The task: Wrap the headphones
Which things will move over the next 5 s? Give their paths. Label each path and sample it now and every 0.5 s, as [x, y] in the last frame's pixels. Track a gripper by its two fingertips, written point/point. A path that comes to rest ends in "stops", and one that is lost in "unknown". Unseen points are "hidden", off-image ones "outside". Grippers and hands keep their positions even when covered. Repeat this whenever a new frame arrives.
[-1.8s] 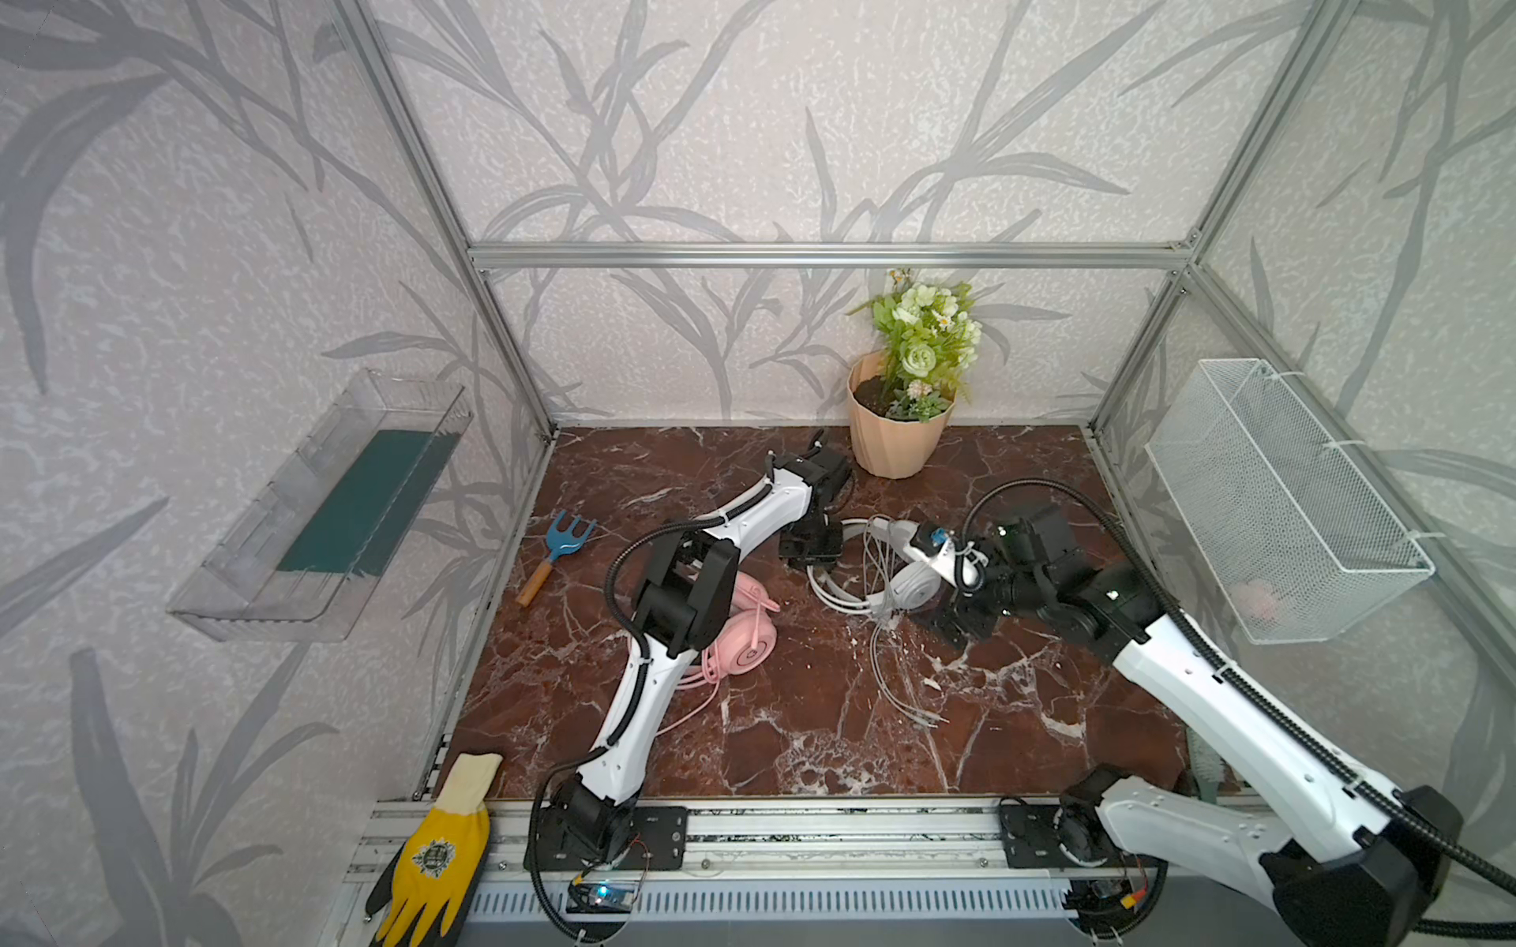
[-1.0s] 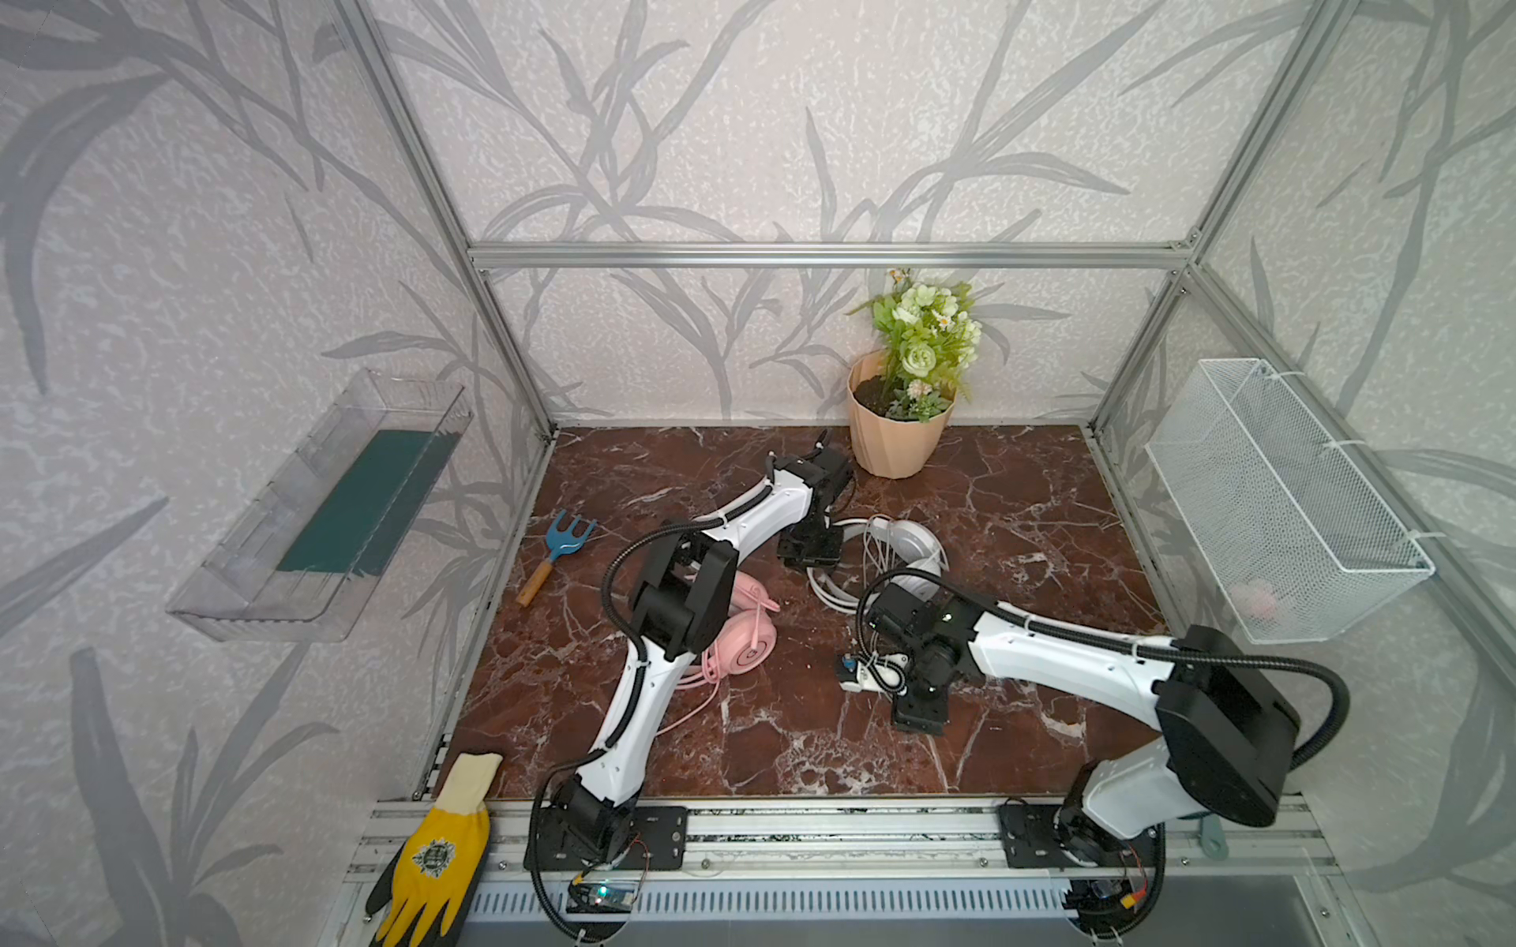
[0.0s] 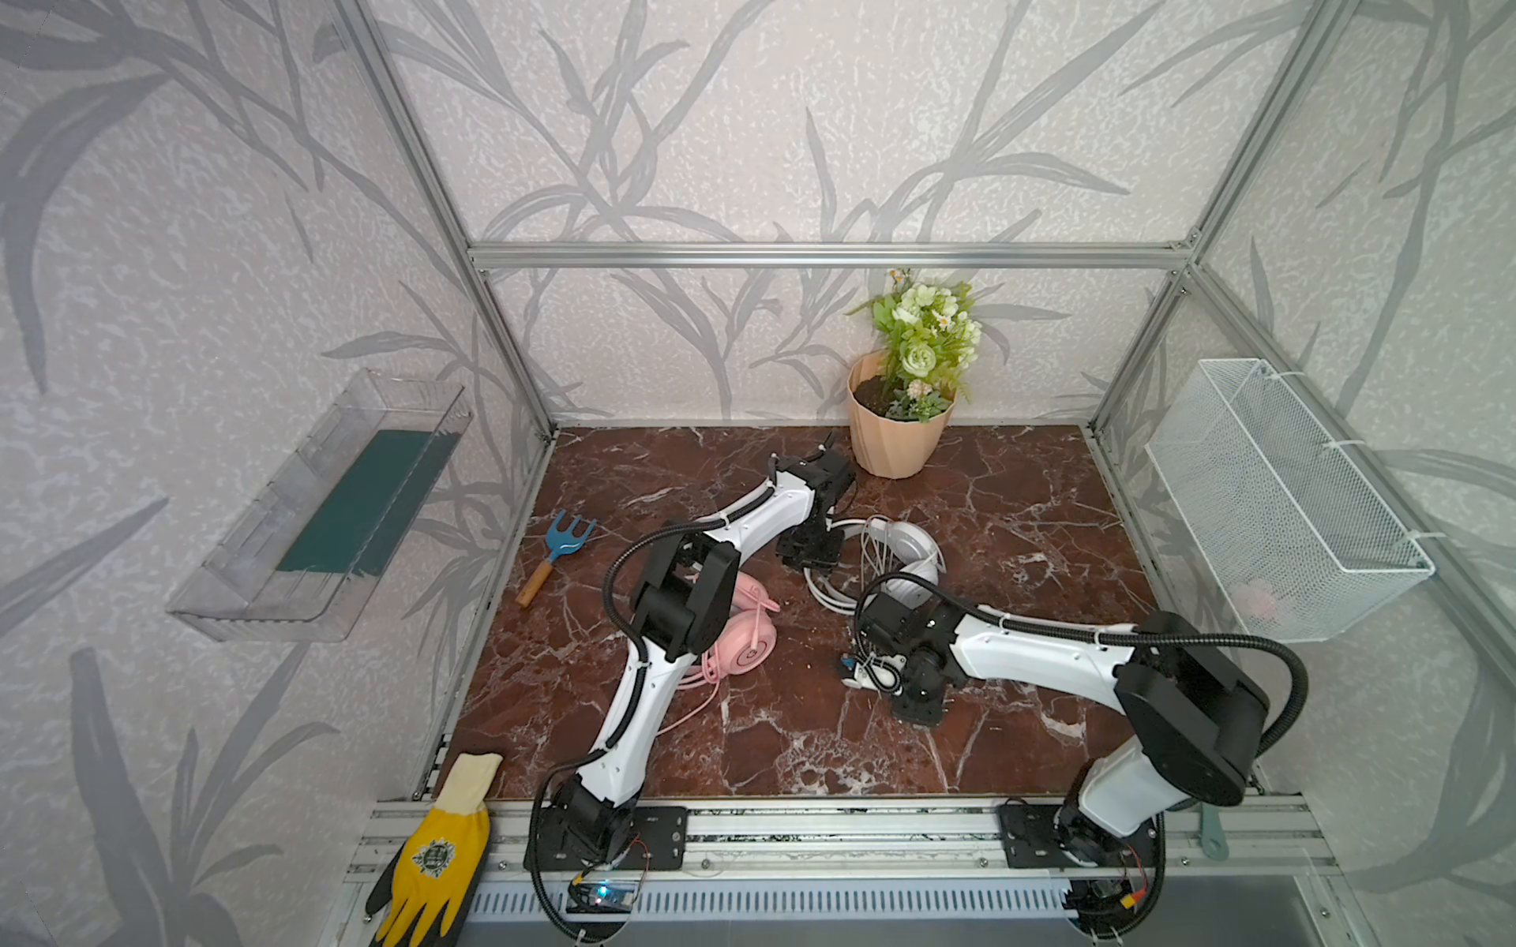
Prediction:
white headphones with cable: [874, 573] [884, 578] [900, 590] [890, 590] [881, 590] [879, 590] [879, 590] [879, 590] [879, 591] [880, 596] [888, 606]
robot's left gripper: [805, 568]/[825, 572] [817, 574]/[835, 579] [834, 582]/[851, 589] [823, 576]/[840, 582] [816, 580]/[833, 583] [809, 581]/[828, 583] [809, 582]/[827, 583] [809, 582]/[827, 584] [811, 583]/[829, 585] [812, 583]/[830, 586] [827, 586]/[845, 590]
robot's right gripper: [907, 704]/[907, 704] [927, 677]/[927, 677] [924, 612]/[924, 611] [919, 625]/[919, 625] [943, 688]/[937, 673] [881, 663]/[889, 614] [874, 714]/[903, 685] [863, 716]/[881, 702] [888, 706]/[888, 705] [910, 683]/[910, 683] [906, 653]/[906, 652]

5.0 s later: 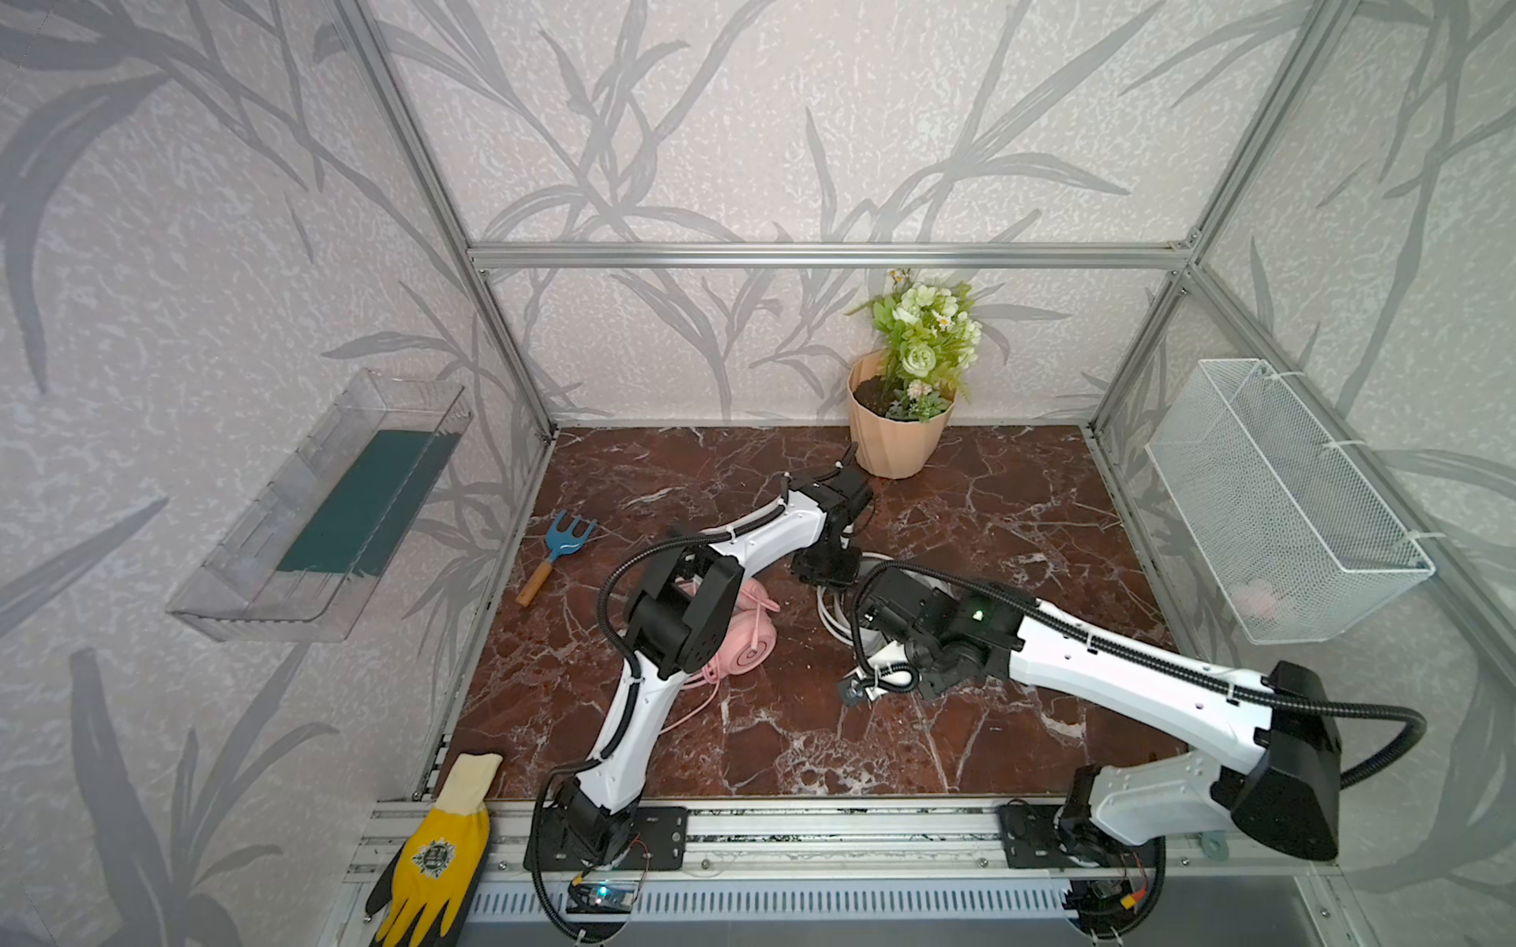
robot's left gripper: [827, 586]/[845, 590] [836, 581]/[854, 585] [836, 581]/[854, 585] [835, 582]/[853, 585] [832, 584]/[850, 587] [830, 588]/[853, 589] [808, 580]/[860, 587] [786, 514]/[841, 522] [615, 533]/[679, 518] [613, 677]/[670, 653] [642, 669]/[674, 656]
robot's right gripper: [907, 653]/[906, 653] [892, 629]/[892, 629] [875, 609]/[875, 609] [873, 607]/[867, 592] [892, 598]/[880, 565] [914, 560]/[913, 497] [918, 551]/[931, 489] [914, 549]/[935, 488] [911, 542]/[951, 490] [920, 551]/[966, 505] [924, 557]/[972, 514]

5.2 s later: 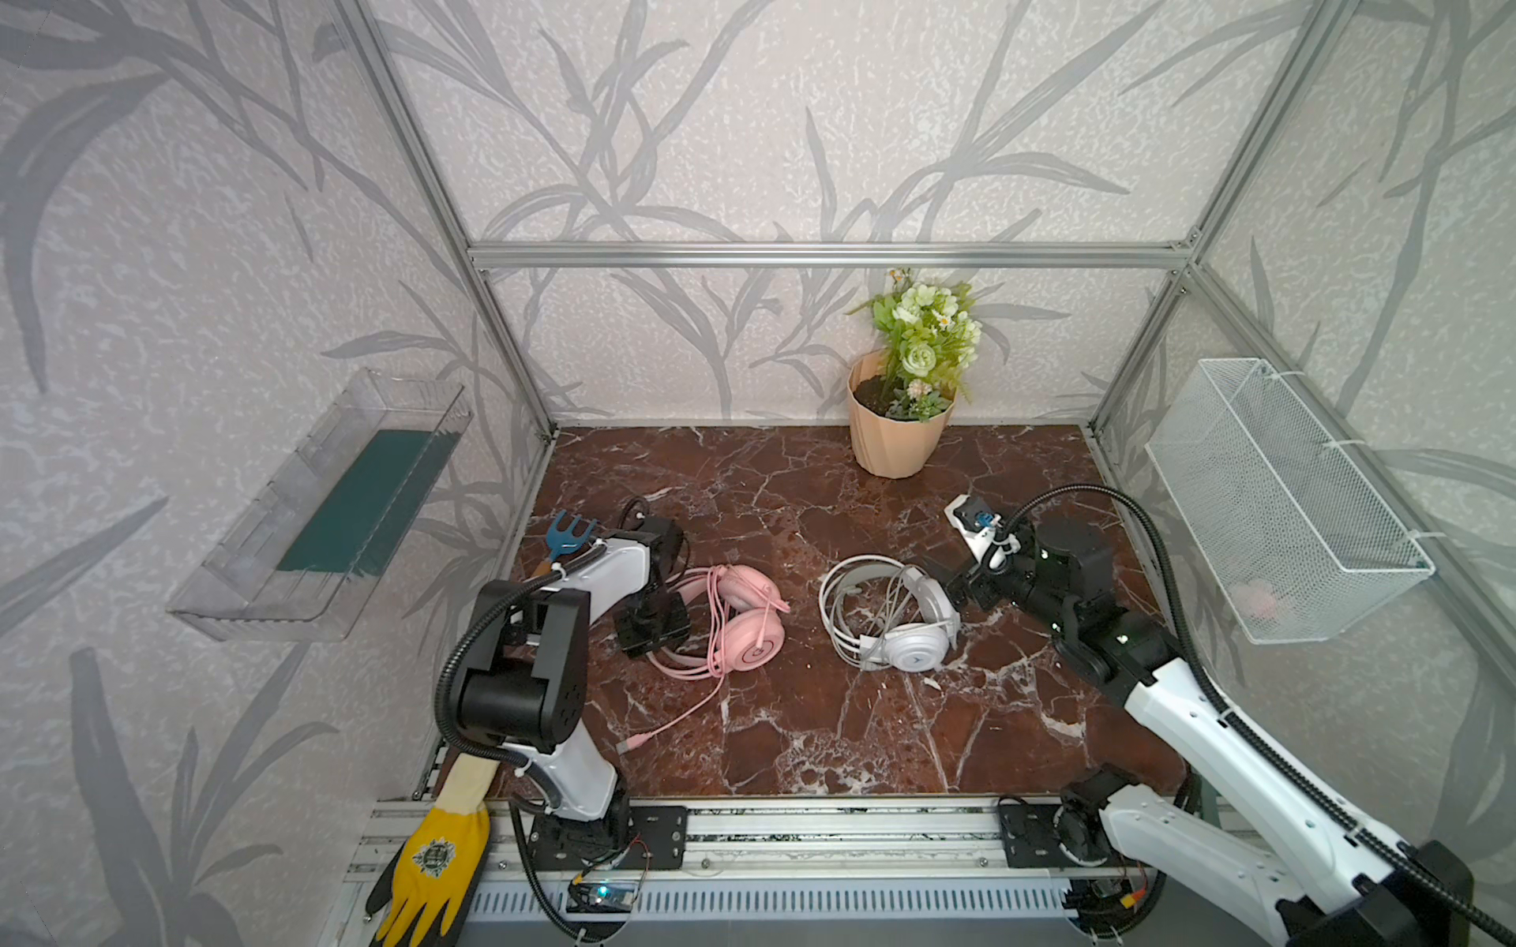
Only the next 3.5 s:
robot's left gripper: [650, 660]/[676, 650] [678, 627]/[702, 618] [605, 542]/[668, 528] [565, 585]/[623, 570] [578, 566]/[635, 551] [580, 560]/[637, 545] stops
robot's right gripper: [926, 557]/[975, 514] [933, 554]/[982, 512] [978, 533]/[1037, 517] [1009, 566]/[1068, 571] [984, 556]/[1038, 555] stops

